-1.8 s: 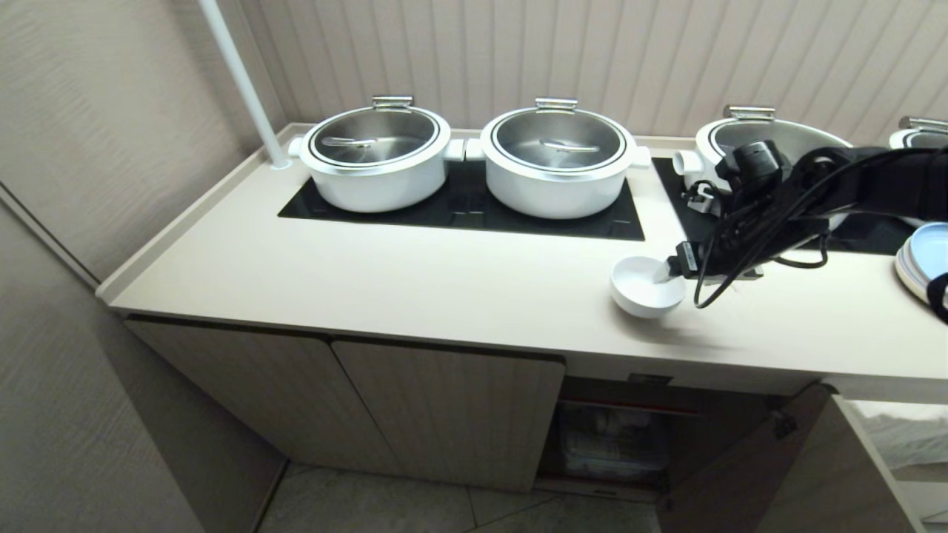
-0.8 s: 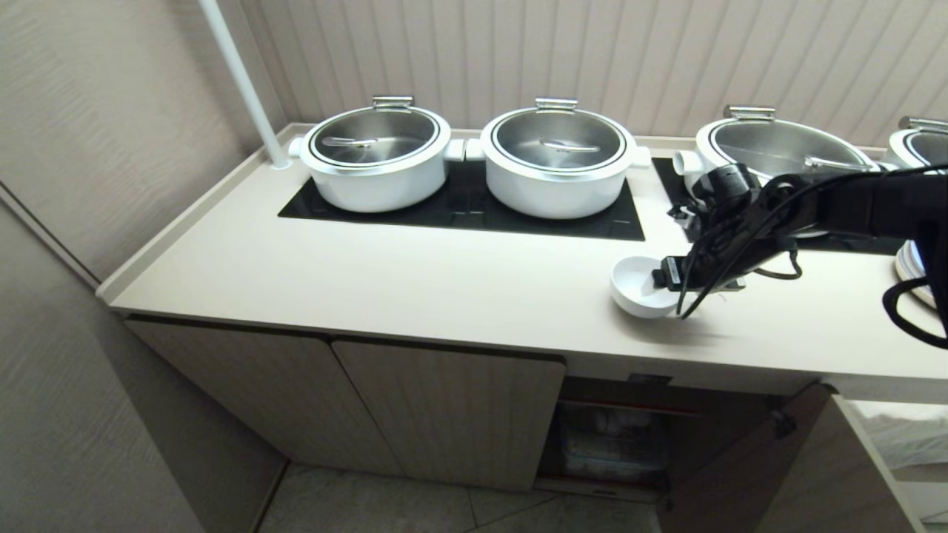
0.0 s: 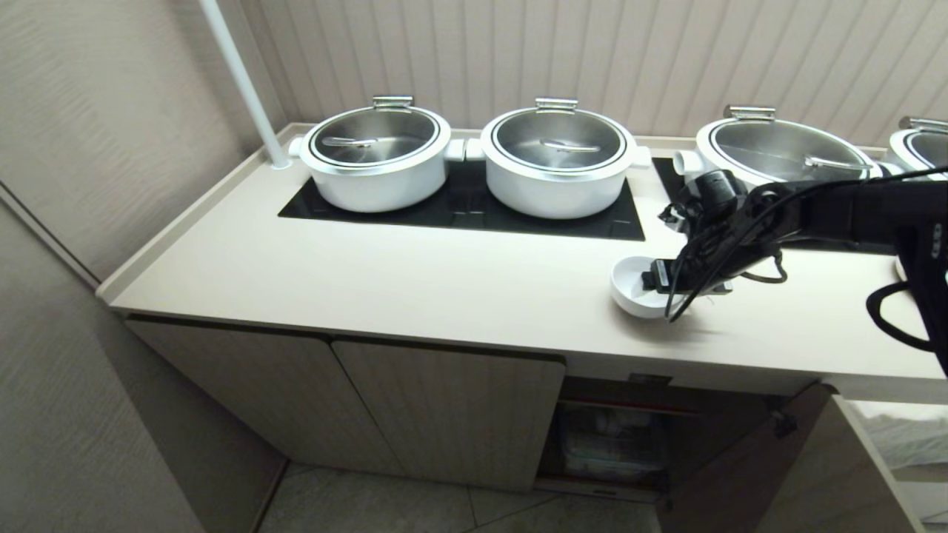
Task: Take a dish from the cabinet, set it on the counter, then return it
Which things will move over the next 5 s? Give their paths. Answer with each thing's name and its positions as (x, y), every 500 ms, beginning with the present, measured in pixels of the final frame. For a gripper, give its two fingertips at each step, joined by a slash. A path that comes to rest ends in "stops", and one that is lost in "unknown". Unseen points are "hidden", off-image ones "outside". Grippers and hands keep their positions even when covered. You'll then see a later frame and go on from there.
small white bowl: (647, 287) (647, 287) (647, 287) (645, 286) (635, 283) (637, 283) (644, 285) (652, 286) (665, 299) (691, 331) (730, 365)
robot's right gripper: (635, 296)/(690, 294) (632, 298)/(688, 296) (632, 298)/(688, 296) (644, 293)/(674, 293) (655, 293)/(663, 293) (658, 292)/(666, 292) (668, 292)/(674, 292) (676, 290)/(682, 291) (687, 300)/(693, 301) (714, 331)/(721, 332) (756, 367)/(764, 368)

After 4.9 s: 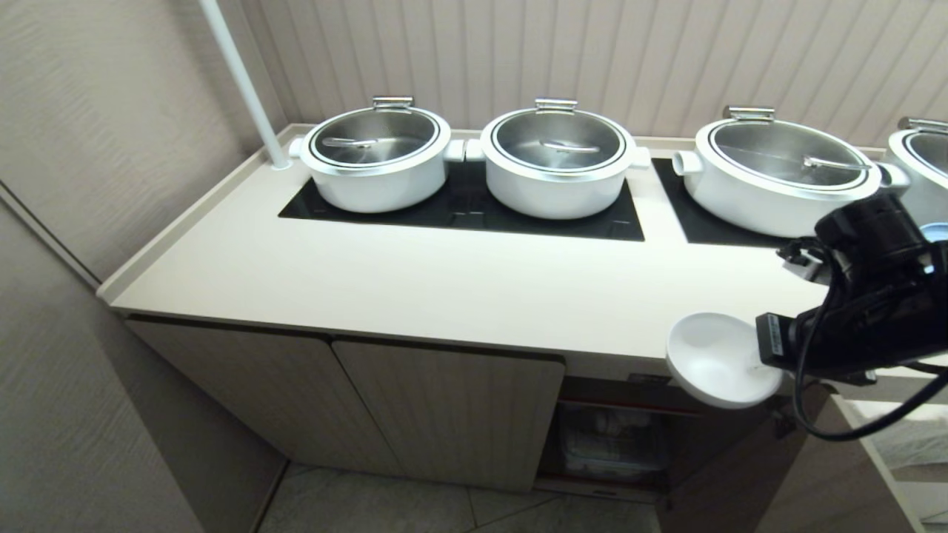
small white bowl: (724, 361) (769, 392) (814, 458) (845, 532) (851, 532) (855, 532) stops
robot's right gripper: (751, 364)/(759, 365) (793, 389)/(802, 391) (841, 450)/(851, 451) outside outside outside outside stops

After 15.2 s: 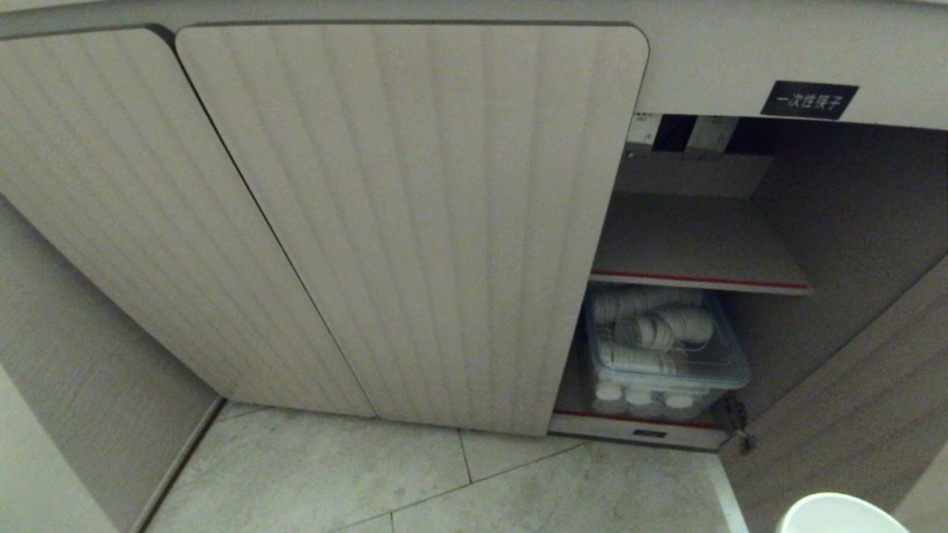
small white bowl: (852, 532) (838, 514) (809, 469) (782, 427) (756, 385) (735, 348) (721, 320) (716, 299) (719, 286) (722, 277) (717, 274)
robot's right gripper: outside (872, 530)/outside (841, 483)/(851, 487) (811, 442)/(820, 447) (781, 404)/(789, 410) (760, 375)/(768, 381) (750, 348)/(757, 354) (739, 325)/(745, 331) (746, 316)/(752, 322) (747, 304)/(752, 310) (742, 299)/(747, 305)

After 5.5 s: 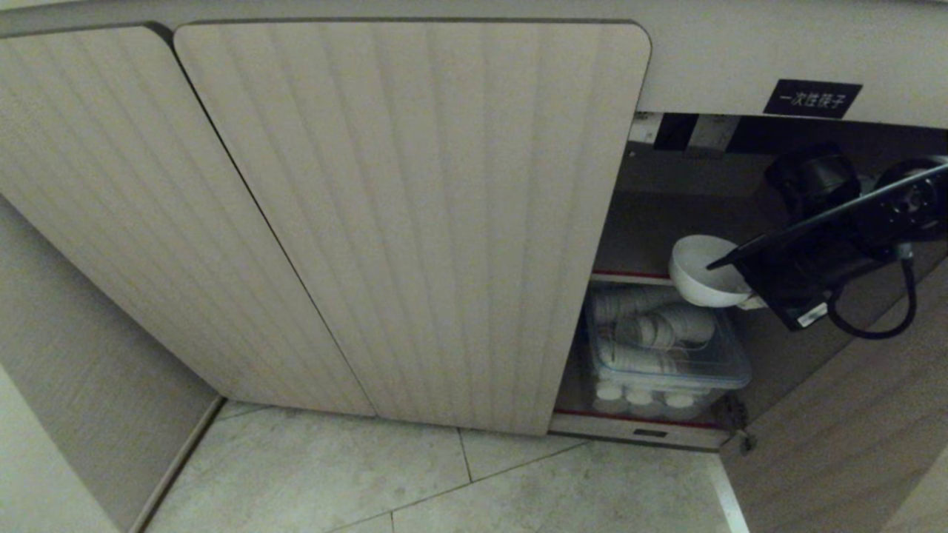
small white bowl: (711, 271) (708, 270) (705, 266) (705, 261) (708, 255) (707, 252) (704, 249) (700, 246) (698, 245) stops
robot's right gripper: (736, 297)/(741, 302) (733, 295)/(738, 301) (729, 289)/(734, 294) (731, 287)/(735, 292) (731, 281)/(736, 286) (731, 274)/(735, 279) (726, 270)/(731, 275) (724, 269)/(727, 274) (720, 266)/(723, 271) stops

